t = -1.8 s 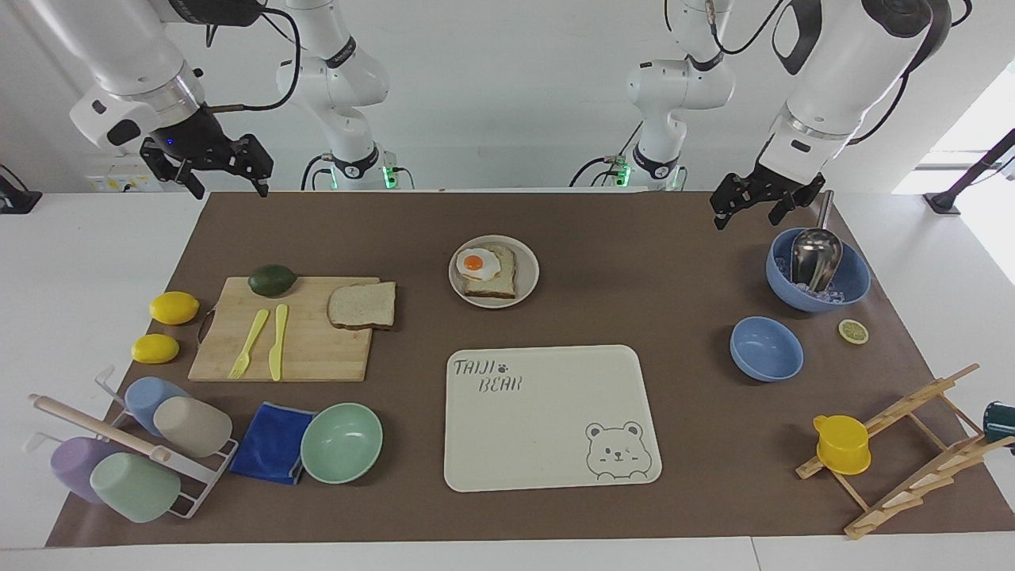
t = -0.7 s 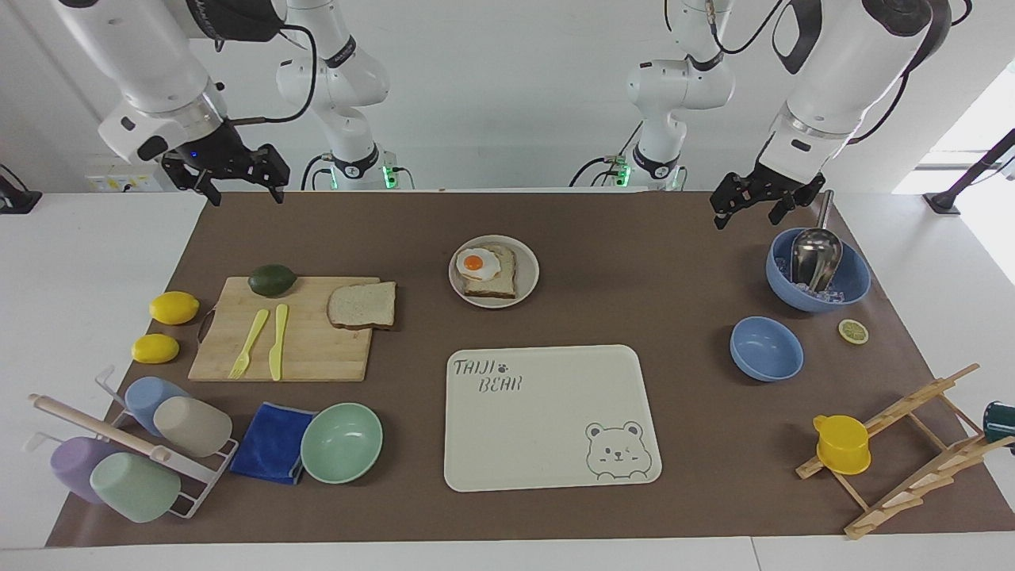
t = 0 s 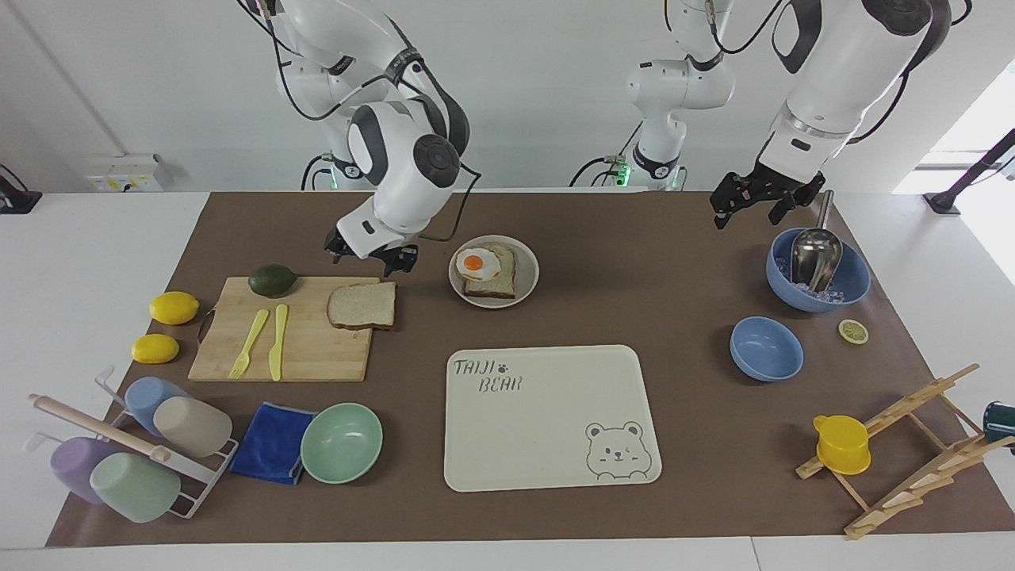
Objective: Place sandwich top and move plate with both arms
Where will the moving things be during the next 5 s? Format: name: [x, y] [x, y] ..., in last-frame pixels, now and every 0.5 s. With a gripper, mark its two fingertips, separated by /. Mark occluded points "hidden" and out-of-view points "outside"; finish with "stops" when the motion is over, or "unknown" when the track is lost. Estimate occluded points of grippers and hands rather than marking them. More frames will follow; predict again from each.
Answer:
plain bread slice: [362, 305] [362, 305] [362, 305] [364, 301] [410, 285] [468, 267] [481, 268] stops
robot's left gripper: [723, 224]/[773, 219] [723, 224]/[774, 219] [723, 224]/[774, 219] [724, 224]/[774, 219] [724, 224]/[774, 219] [729, 224]/[779, 218] [734, 225]/[784, 219] [733, 227]/[782, 220] [732, 231]/[781, 224] [704, 237]/[752, 231] [633, 259]/[678, 256]
robot's right gripper: [354, 264]/[397, 281] [378, 288]/[414, 306] [363, 285]/[397, 303] [369, 289]/[382, 295] [431, 260]/[436, 262] [477, 246]/[482, 247] [493, 249]/[498, 250] [495, 250]/[518, 253] [430, 244]/[478, 250] [285, 236]/[337, 246] [221, 205]/[279, 207]

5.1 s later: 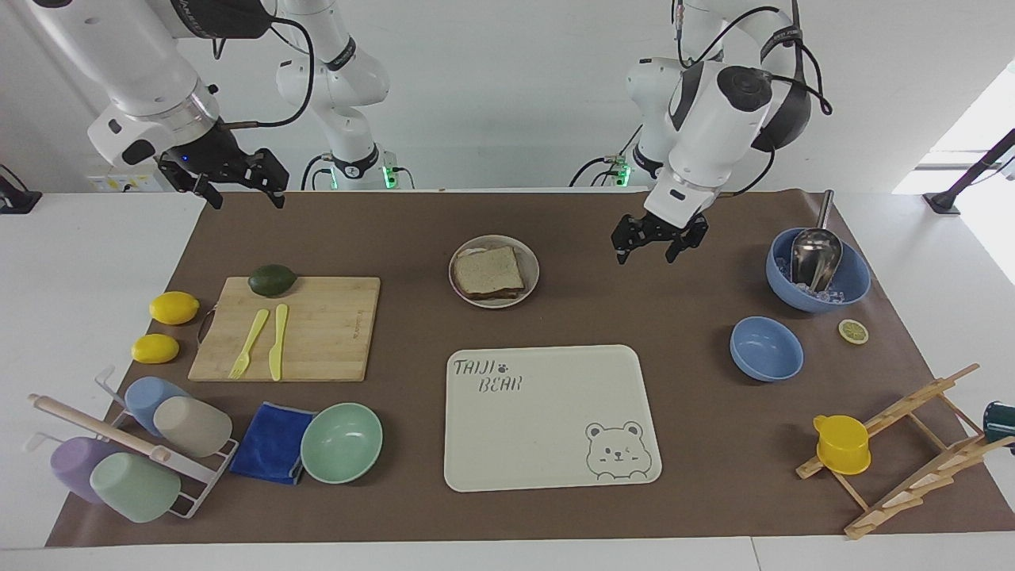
plain bread slice: [487, 271] [487, 271] [487, 271] [487, 271] [487, 271] [487, 271] [489, 276] [490, 281] [499, 291] [525, 317] [534, 370]
round white plate: [493, 271] [493, 271] [493, 271] [493, 271] [493, 271] [493, 271] [494, 276] [495, 280] [504, 289] [528, 312] [536, 364]
bread slice with fried egg: [487, 271] [487, 271] [487, 271] [487, 271] [487, 271] [487, 271] [489, 277] [490, 281] [499, 291] [523, 316] [531, 368]
robot's left gripper: [626, 261]/[670, 259] [582, 278]/[624, 278] [546, 274]/[584, 274] [530, 271]/[564, 271] [524, 278]/[553, 277] [526, 279]/[550, 278] [534, 280]/[540, 280] [536, 279]/[538, 279] [541, 283]/[542, 283] [578, 301]/[580, 301] [585, 351]/[587, 351]
robot's right gripper: [221, 204]/[279, 204] [211, 203]/[269, 200] [212, 207]/[269, 205] [200, 213]/[257, 212] [202, 213]/[259, 214] stops

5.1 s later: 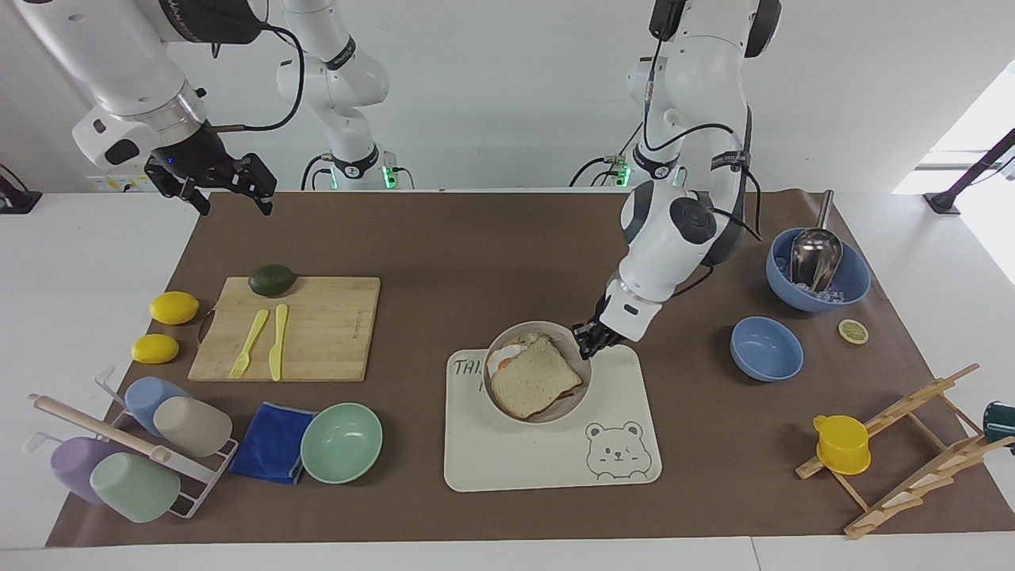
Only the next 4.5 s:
plain bread slice: [534, 377] [534, 403] stops
round white plate: [536, 371] [538, 398] stops
bread slice with fried egg: [531, 376] [531, 401] stops
robot's left gripper: [586, 358]/[588, 358] [585, 385]/[587, 384] [586, 388]/[587, 388] [577, 391]/[601, 388] [613, 380]/[655, 375] [690, 311]/[737, 308] [709, 235]/[757, 231] [712, 221]/[761, 217] [723, 204]/[775, 198] [716, 203]/[767, 199]

